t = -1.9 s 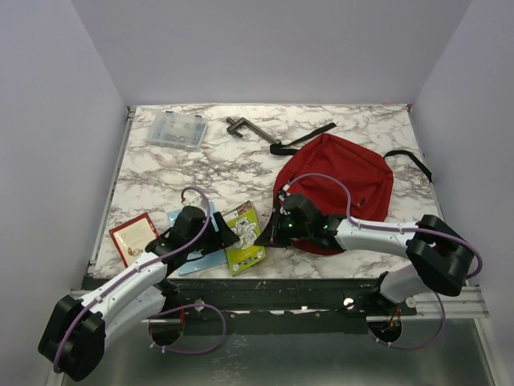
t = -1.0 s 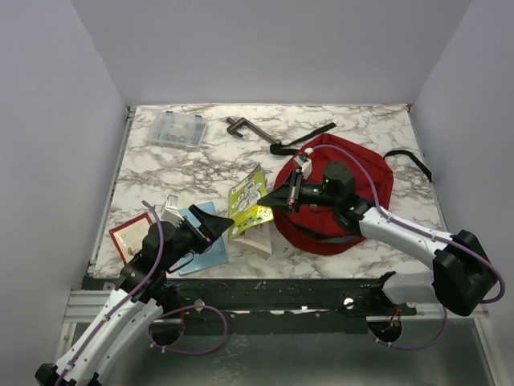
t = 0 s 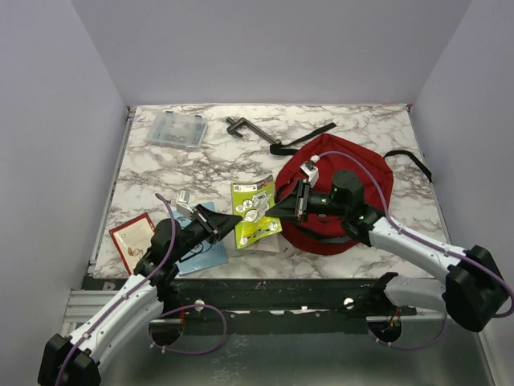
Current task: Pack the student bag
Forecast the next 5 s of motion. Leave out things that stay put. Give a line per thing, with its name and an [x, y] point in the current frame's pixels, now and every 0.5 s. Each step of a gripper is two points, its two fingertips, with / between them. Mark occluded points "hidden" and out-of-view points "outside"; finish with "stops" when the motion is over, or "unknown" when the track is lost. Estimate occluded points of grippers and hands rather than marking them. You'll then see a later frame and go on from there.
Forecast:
green paperback book: [255, 213] [256, 199] [240, 199] [233, 204] [259, 191] [263, 200] [256, 215] [246, 207] [218, 201] [217, 207] [221, 208]
robot's left gripper: [241, 219]/[242, 217] [239, 201]/[241, 200] [228, 203]/[230, 200] [224, 203]/[226, 199] [215, 199]/[230, 181] [214, 195]/[234, 204] [228, 212]/[236, 226] [238, 220]/[239, 222] [208, 212]/[212, 211] [210, 218]/[215, 216] [213, 218]/[217, 216]
robot's right gripper: [266, 213]/[267, 214] [279, 216]/[298, 213] [233, 239]/[256, 217] [240, 223]/[245, 219] [267, 198]/[272, 196] [284, 204]/[285, 203] [286, 212]/[284, 211] [279, 202]/[278, 200] [292, 221]/[312, 216] [306, 227]/[321, 220] [302, 233]/[323, 221]

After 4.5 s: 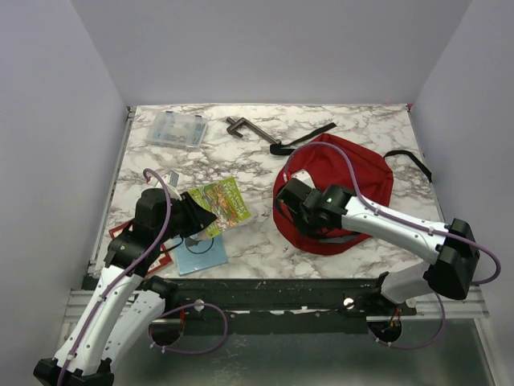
green paperback book: [217, 207] [222, 209] [225, 210] [233, 212] [250, 219] [269, 223] [282, 205] hidden hidden hidden hidden
red backpack: [333, 194] [333, 194] [333, 194] [327, 197] [314, 204] [304, 207] [295, 210] [303, 206] [308, 202] [307, 204] [312, 205]
robot's left gripper: [211, 218]/[215, 216] [213, 218]/[217, 217] [217, 220]/[221, 218] [220, 221]/[224, 219] [237, 223]/[239, 220] [258, 234]/[261, 231] [277, 209]/[280, 206] [305, 200]/[307, 197] [313, 200]/[322, 187] [298, 215]/[308, 204] [311, 206]/[320, 198]
robot's right gripper: [306, 227]/[321, 220] [302, 234]/[322, 221] [313, 218]/[325, 212] [318, 199]/[318, 199] [309, 174]/[309, 174] [304, 169]/[304, 169] [289, 173]/[289, 173] [291, 171]/[291, 171] [299, 170]/[299, 170] [302, 173]/[302, 173] [311, 171]/[311, 171]

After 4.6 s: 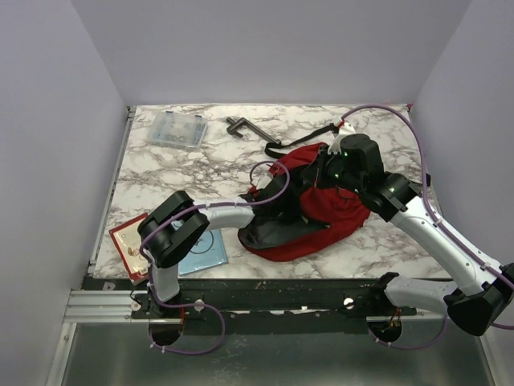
light blue book: [198, 239] [198, 239] [198, 239] [198, 239] [198, 239] [198, 239] [206, 238] [221, 236] [228, 235] [230, 235] [230, 231]
red backpack: [307, 204] [314, 205] [321, 205] [326, 206] stops
robot's left gripper: [301, 213]/[306, 208] [303, 215]/[316, 204] [276, 217]/[292, 214] [210, 201]/[235, 200] [171, 217]/[192, 201] [169, 238]/[186, 217] [179, 236]/[194, 215] [199, 236]/[213, 218] [207, 233]/[220, 215] [203, 237]/[218, 217] [209, 241]/[224, 222]
robot's right gripper: [302, 173]/[302, 173] [315, 170]/[315, 170] [355, 166]/[355, 166] [350, 158]/[350, 158] [273, 235]/[287, 229] [230, 231]/[248, 228] [221, 234]/[238, 232] [226, 235]/[245, 233] [230, 236]/[251, 227] [235, 234]/[258, 223] [235, 238]/[254, 232]

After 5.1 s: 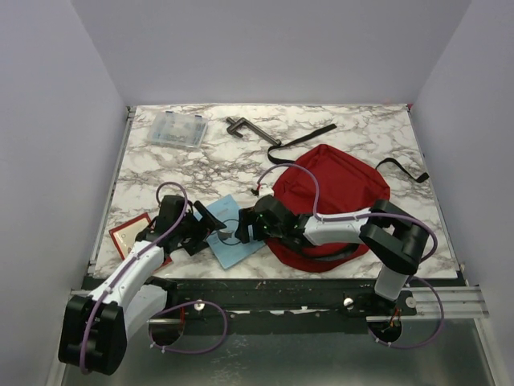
light blue book: [230, 232] [231, 227] [231, 223] [233, 219] [259, 204] [278, 200] [282, 194] [287, 182] [291, 181] [238, 174] [189, 172]
robot's left gripper: [210, 242]/[226, 226] [217, 230]/[233, 213] [221, 228]/[230, 220] [222, 221]/[223, 220] [237, 193]/[238, 193] [256, 204]/[256, 204] [232, 188]/[240, 186] [259, 203]/[262, 196] [282, 195]/[282, 194] [222, 183]/[224, 183] [190, 191]/[192, 190]
robot's right gripper: [235, 236]/[253, 230] [235, 233]/[251, 231] [234, 233]/[249, 231] [237, 238]/[254, 230] [267, 195]/[285, 191] [289, 203]/[289, 200] [300, 186]/[300, 187] [303, 176]/[302, 177] [307, 182]/[306, 183] [300, 196]/[314, 199] [271, 241]/[290, 229]

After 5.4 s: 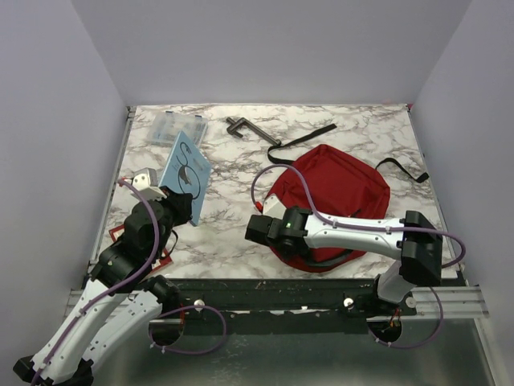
light blue book: [185, 177] [193, 181] [200, 185] [205, 188] [216, 193] [227, 201] [253, 207] [276, 217] [303, 204] hidden hidden
red backpack: [327, 208] [327, 208] [327, 208] [327, 208] [325, 208] [321, 209] [317, 205] [312, 203] [309, 206] [313, 206] [315, 205]
robot's left gripper: [187, 195]/[189, 194] [191, 197]/[193, 196] [200, 200]/[202, 199] [204, 201]/[206, 201] [213, 204]/[215, 204] [226, 216]/[228, 215] [246, 218]/[248, 217] [267, 223]/[268, 222] [301, 207]/[302, 206] [312, 203]/[319, 194] [310, 203]/[311, 201]
robot's right gripper: [293, 245]/[311, 231] [298, 238]/[311, 228] [297, 237]/[316, 224] [295, 236]/[307, 227] [307, 203]/[307, 203] [303, 184]/[303, 184] [289, 173]/[289, 173] [288, 166]/[288, 166] [292, 168]/[292, 168] [299, 169]/[299, 169] [301, 172]/[301, 172]

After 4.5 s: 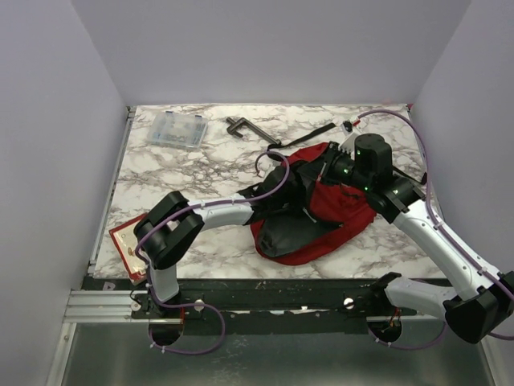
red-bordered cream book: [141, 248] [141, 248] [141, 248] [141, 248] [141, 248] [141, 248] [141, 248] [141, 248] [141, 248] [144, 244] [162, 224]
robot's left gripper: [312, 203]/[319, 194] [310, 202]/[311, 201] [323, 194]/[324, 193] [321, 193]/[322, 192] [314, 205]/[324, 193] [297, 222]/[311, 211] [255, 209]/[270, 210] [146, 216]/[160, 193] [121, 246]/[123, 218] [113, 262]/[108, 234] [141, 242]/[142, 217]
robot's right gripper: [299, 169]/[299, 169] [301, 172]/[301, 172] [300, 177]/[300, 177] [304, 175]/[304, 175] [308, 176]/[308, 176] [313, 177]/[313, 177] [314, 194]/[314, 194] [301, 224]/[310, 224] [296, 221]/[305, 220] [295, 218]/[304, 215] [294, 218]/[303, 215]

